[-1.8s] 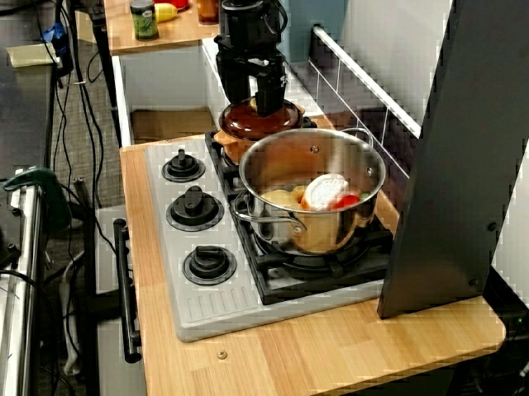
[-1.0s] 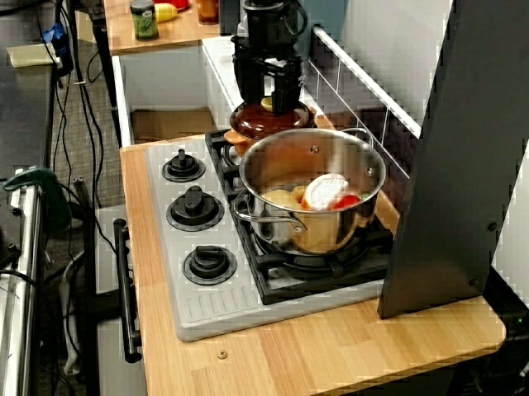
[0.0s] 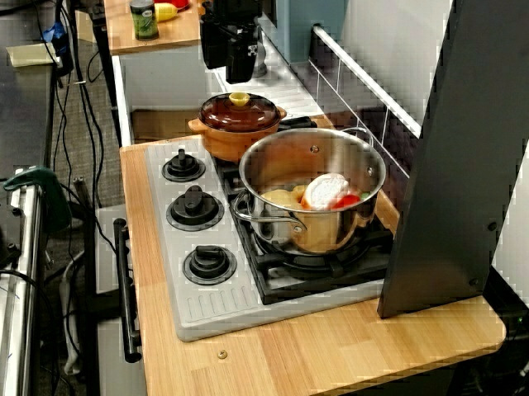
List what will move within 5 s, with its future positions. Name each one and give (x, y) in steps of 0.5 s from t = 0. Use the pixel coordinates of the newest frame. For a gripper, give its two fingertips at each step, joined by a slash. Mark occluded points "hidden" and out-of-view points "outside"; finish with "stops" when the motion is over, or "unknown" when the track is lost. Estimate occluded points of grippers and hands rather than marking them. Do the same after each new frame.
brown lid with yellow knob: (239, 112) (239, 112) (239, 112) (240, 114) (241, 123) (241, 122) (241, 123) (241, 123) (242, 123) (238, 118) (235, 114)
black robot gripper: (215, 66)/(239, 81) (212, 42)/(237, 51) (229, 62)/(255, 70) (244, 87)/(269, 95) (240, 101)/(264, 113) (225, 89)/(246, 103) (220, 87)/(241, 101) (226, 96)/(249, 109) (235, 104)/(260, 118) (228, 96)/(249, 113) (216, 59)/(238, 71)

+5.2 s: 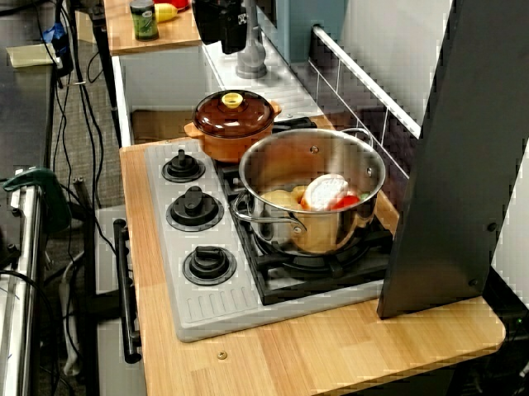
black robot gripper: (212, 42)/(234, 51) (220, 45)/(242, 52) (236, 73)/(259, 79) (247, 83)/(270, 91) (258, 87)/(282, 95) (263, 99)/(281, 107) (266, 108)/(275, 113) (263, 108)/(268, 112) (258, 103)/(262, 107) (252, 94)/(256, 98) (249, 71)/(252, 74)

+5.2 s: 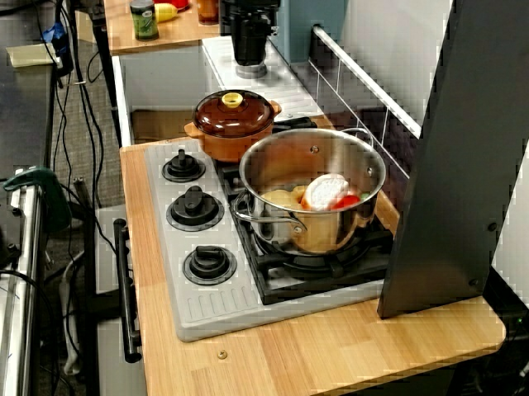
orange pot: (234, 134) (234, 134) (234, 134) (234, 134) (234, 134) (234, 134) (232, 132) (227, 127) (197, 127) hidden hidden
brown lid with yellow knob: (234, 113) (234, 113) (234, 113) (234, 113) (234, 113) (234, 113) (231, 111) (225, 106) (189, 113) (172, 126) (182, 125)
black robot gripper: (247, 61)/(250, 64) (245, 80)/(248, 84) (245, 85)/(249, 89) (241, 89)/(244, 93) (239, 96)/(242, 101) (238, 104)/(242, 109) (236, 105)/(240, 111) (230, 99)/(234, 104) (226, 79)/(230, 82) (228, 73)/(232, 76) (227, 75)/(231, 77)

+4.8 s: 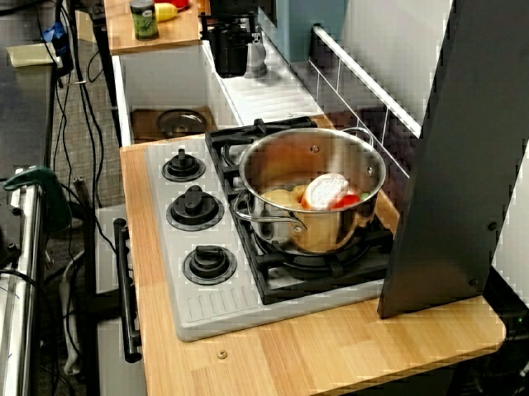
black robot gripper: (228, 73)/(232, 76) (225, 78)/(230, 79) (216, 76)/(221, 77) (203, 77)/(208, 77) (190, 77)/(196, 77) (184, 81)/(189, 81) (181, 87)/(187, 87) (187, 88)/(193, 88) (184, 87)/(196, 87) (182, 84)/(204, 87) (185, 81)/(212, 84)

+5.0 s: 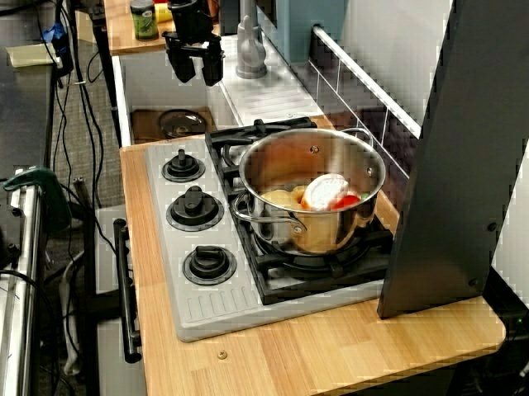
black robot gripper: (185, 81)/(212, 84) (199, 77)/(223, 83) (212, 67)/(233, 74) (224, 65)/(244, 74) (240, 70)/(259, 80) (254, 73)/(273, 85) (260, 77)/(280, 90) (263, 80)/(282, 93) (262, 85)/(282, 98) (263, 94)/(283, 108) (263, 102)/(284, 117)

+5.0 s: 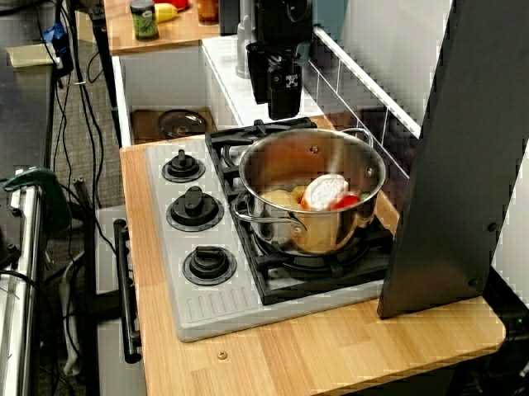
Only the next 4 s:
black robot gripper: (263, 102)/(284, 117) (267, 113)/(288, 131) (276, 133)/(299, 156) (289, 157)/(315, 182) (300, 177)/(326, 202) (302, 179)/(329, 206) (303, 183)/(330, 212) (304, 186)/(329, 214) (306, 189)/(327, 214)

